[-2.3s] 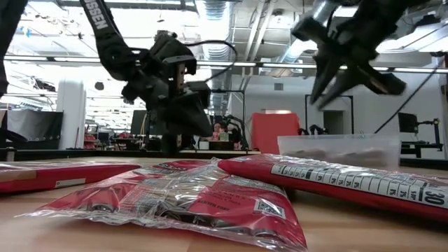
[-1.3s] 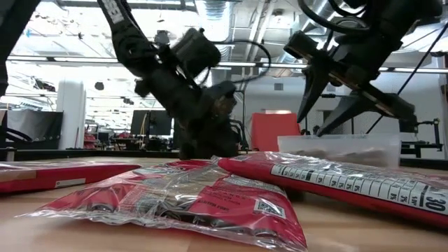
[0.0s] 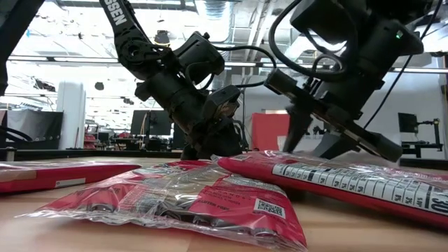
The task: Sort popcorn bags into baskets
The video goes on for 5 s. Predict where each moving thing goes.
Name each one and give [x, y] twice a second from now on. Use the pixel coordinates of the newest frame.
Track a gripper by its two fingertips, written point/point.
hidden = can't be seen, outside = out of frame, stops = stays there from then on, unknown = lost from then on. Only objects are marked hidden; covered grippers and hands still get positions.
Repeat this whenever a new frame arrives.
red popcorn bag: [270, 161] [288, 139] [306, 118] [311, 122] [308, 142] [311, 150] stops
red popcorn bag in crinkled wrapper: [182, 201] [182, 201] [182, 201] [182, 201] [182, 201] [182, 201] [182, 201] [182, 201] [182, 201] [179, 200] [165, 198]
robot's left gripper: [226, 189]/[226, 189] [212, 151]/[212, 151] [198, 81]/[198, 81] [193, 84]/[193, 84] [193, 84]/[193, 84] [194, 81]/[194, 81] [218, 63]/[218, 63] [255, 63]/[255, 63] [278, 100]/[278, 100] [281, 157]/[281, 157] [264, 199]/[264, 199]
robot's right gripper: [278, 168]/[296, 180] [277, 149]/[277, 149] [313, 95]/[314, 96] [325, 115]/[326, 116] [314, 131]/[318, 132] [315, 105]/[331, 112] [346, 57]/[357, 74] [406, 86]/[417, 115] [405, 120]/[410, 147] [387, 123]/[389, 147] [368, 138]/[373, 162]

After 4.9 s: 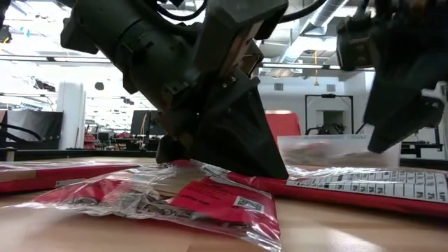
red popcorn bag: [352, 190] [352, 189] [349, 172] [341, 128] [340, 98] [354, 105] [363, 129] [360, 140] [357, 149] stops
robot's left gripper: [264, 197]/[264, 197] [261, 201]/[261, 201] [260, 200]/[260, 200] [271, 171]/[271, 171] outside outside [220, 1]/[220, 1] [220, 1]/[220, 1] [218, 4]/[220, 2] [216, 7]/[217, 5] [165, 7]/[165, 7]
robot's right gripper: [369, 126]/[374, 152] [377, 163]/[380, 188] [379, 179]/[374, 200] [356, 156]/[357, 158] [329, 80]/[330, 80] [367, 89]/[368, 90] [377, 124]/[378, 124] [374, 127]/[378, 128] [359, 114]/[375, 119] [368, 133]/[377, 134] [344, 101]/[352, 104]

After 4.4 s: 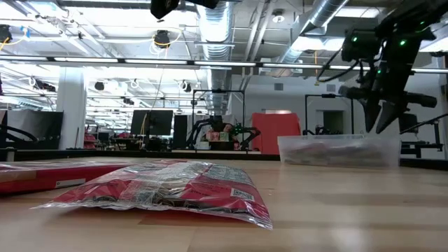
red popcorn bag in crinkled wrapper: [167, 190] [167, 190] [167, 190] [163, 190] [160, 182] [209, 145] [258, 108] [300, 93] [331, 113] [354, 131] [349, 139]
robot's left gripper: [218, 6]/[219, 4] [175, 16]/[176, 16] [167, 25]/[167, 25] [174, 112]/[174, 112] [131, 181]/[131, 181] [142, 184]/[142, 184] [141, 143]/[141, 143] [169, 79]/[169, 79] [169, 86]/[169, 86] [167, 91]/[167, 91] [164, 92]/[164, 92]
robot's right gripper: [366, 129]/[376, 131] [354, 118]/[363, 119] [341, 64]/[350, 77] [304, 96]/[332, 135] [190, 145]/[237, 194] [205, 163]/[238, 191] [240, 121]/[241, 122] [340, 76]/[340, 76] [371, 103]/[371, 103] [369, 115]/[371, 115] [373, 123]/[389, 125]

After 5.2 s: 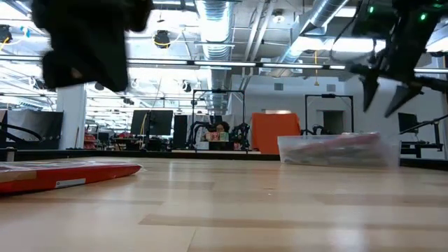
red popcorn bag: [59, 176] [71, 177] [82, 178] [112, 168] [146, 157] [181, 145] [254, 89] [295, 109] [298, 126] [307, 135] [307, 141]
robot's left gripper: [145, 85]/[145, 85] outside [9, 170]/[9, 170] [99, 201]/[99, 201] [124, 198]/[124, 198] [154, 137]/[154, 137] outside [158, 11]/[158, 11] [159, 21]/[159, 21] [159, 24]/[159, 24] [158, 26]/[158, 26]
robot's right gripper: [365, 113]/[387, 117] [329, 85]/[345, 96] [282, 76]/[299, 101] [217, 116]/[242, 157] [186, 149]/[216, 181] [216, 136]/[216, 137] [268, 81]/[268, 81] [308, 94]/[308, 94] [317, 114]/[318, 114] [324, 120]/[328, 120] [325, 115]/[343, 114]

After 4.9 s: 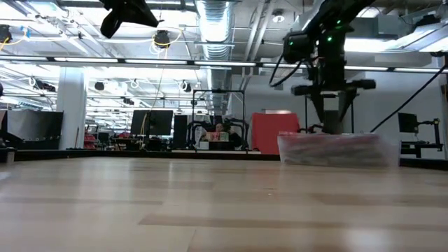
robot's left gripper: [158, 26]/[158, 26] [162, 9]/[162, 9] outside [158, 33]/[158, 33] [149, 70]/[149, 70] outside [119, 55]/[119, 55] [123, 81]/[123, 81] stops
robot's right gripper: [323, 123]/[340, 121] [309, 6]/[315, 23] outside [361, 27]/[350, 46] [350, 60]/[344, 75] [348, 65]/[343, 79] stops

